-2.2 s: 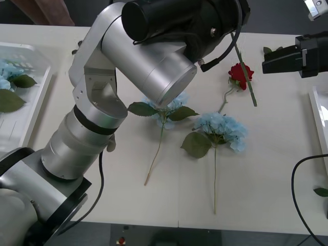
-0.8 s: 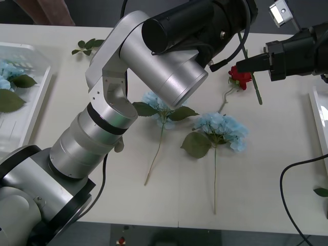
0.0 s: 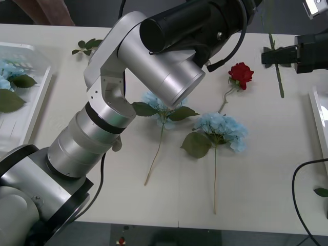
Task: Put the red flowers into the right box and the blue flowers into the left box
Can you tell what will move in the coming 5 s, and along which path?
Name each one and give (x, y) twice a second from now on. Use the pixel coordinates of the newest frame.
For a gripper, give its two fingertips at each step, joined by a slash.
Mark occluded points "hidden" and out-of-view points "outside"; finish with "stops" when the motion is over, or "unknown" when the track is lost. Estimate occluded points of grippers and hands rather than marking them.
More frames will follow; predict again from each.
red rose with straight stem: (271, 35) (309, 25) hidden hidden hidden hidden (324, 99) (324, 99) (324, 99) hidden (324, 99)
blue hydrangea with two leaves: (162, 123) (162, 123) (162, 123) (162, 123) (162, 123) (162, 123) (162, 123) (159, 120) (140, 95) (14, 60) hidden
robot's left gripper: outside/(219, 19) (197, 38)/(165, 53) (155, 128)/(129, 121) (156, 148)/(130, 137) (162, 143)/(137, 133) (173, 138)/(149, 129) (176, 135)/(158, 128) (163, 131)/(162, 131) (138, 107)/(138, 107) (5, 83)/(5, 83) outside
robot's right gripper: (263, 57)/(263, 57) outside outside outside outside outside outside (309, 95)/outside (257, 83)/(286, 92) (231, 86)/(257, 94) (218, 95)/(243, 102)

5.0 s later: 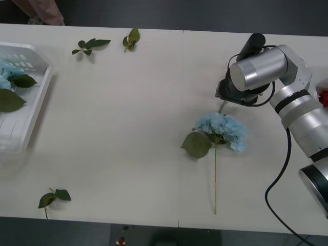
blue hydrangea with broad leaf: (215, 149) (215, 149) (215, 149) (215, 149) (215, 149) (215, 149) (218, 150) (222, 150) (220, 152) stops
robot's left gripper: outside outside outside outside (2, 89)/outside (48, 90)/(23, 97) (94, 99)/(74, 96) (126, 113)/(109, 93) (116, 122)/(105, 94) (120, 120)/(109, 91) (120, 121)/(110, 90)
robot's right gripper: (218, 95)/(243, 102) (216, 99)/(241, 105) (218, 101)/(243, 107) (209, 103)/(234, 109) (210, 105)/(235, 111) (212, 105)/(232, 110) (222, 108)/(222, 108) (229, 101)/(229, 101) (249, 85)/(249, 85) (241, 77)/(261, 84) (225, 81)/(250, 91)

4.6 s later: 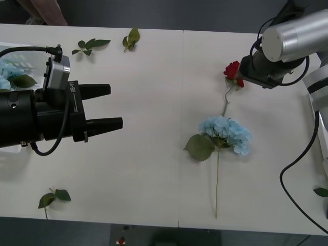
red rose with bent stem: (229, 94) (229, 94) (229, 94) (229, 94) (231, 94) (235, 94) (240, 80) hidden hidden hidden hidden
robot's right gripper: (237, 76)/(262, 85) (223, 83)/(248, 91) (218, 95)/(243, 100) (220, 97)/(245, 103) (229, 98)/(235, 99) (233, 98)/(233, 98) (243, 81)/(243, 81) (306, 64)/(306, 64) outside outside outside

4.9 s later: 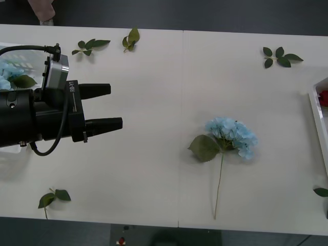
blue hydrangea with broad leaf: (223, 153) (223, 153) (223, 153) (223, 153) (223, 153) (223, 153) (223, 153) (223, 153) (223, 153) (221, 150) (220, 131)
robot's right gripper: outside outside outside (325, 103)/outside (271, 113)/(300, 112) (241, 132)/(271, 132) (221, 157)/(250, 155) (213, 171)/(242, 168) (205, 174)/(233, 173) (216, 174)/(221, 174) (219, 153)/(219, 153)

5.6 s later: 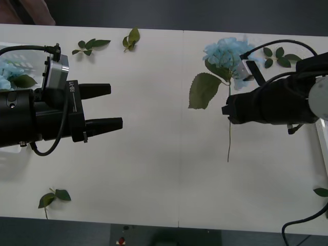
blue hydrangea with broad leaf: (228, 85) (229, 49) (216, 31) (201, 18) (193, 15) (191, 15) (187, 15) (182, 14) hidden hidden hidden
robot's left gripper: (120, 121)/(110, 90) (120, 121)/(110, 90) (119, 114)/(111, 83) (139, 105)/(129, 82) (157, 90)/(144, 73) (185, 89)/(168, 77) (186, 86)/(185, 86) (184, 84)/(184, 84) (160, 63)/(159, 63) (81, 62)/(81, 62) outside
robot's right gripper: (224, 110)/(224, 109) (218, 78)/(219, 78) (204, 48)/(204, 48) (188, 28)/(188, 28) (180, 32)/(180, 32) (180, 32)/(180, 32) (180, 32)/(180, 32) (179, 32)/(181, 32) (177, 32)/(182, 32) (177, 32)/(183, 32) (207, 46)/(213, 42)

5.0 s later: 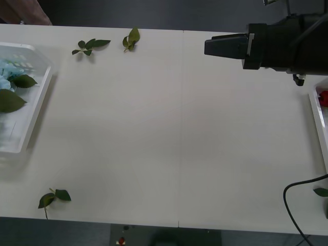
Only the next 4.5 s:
blue hydrangea with broad leaf: hidden hidden hidden (2, 94) (5, 90) (9, 84) stops
robot's left gripper: outside outside outside outside outside outside outside (70, 85)/(47, 76) (102, 84)/(85, 71) (111, 101)/(99, 83)
robot's right gripper: (205, 43)/(210, 40) (244, 79)/(253, 62) (300, 117)/(304, 90) outside outside stops

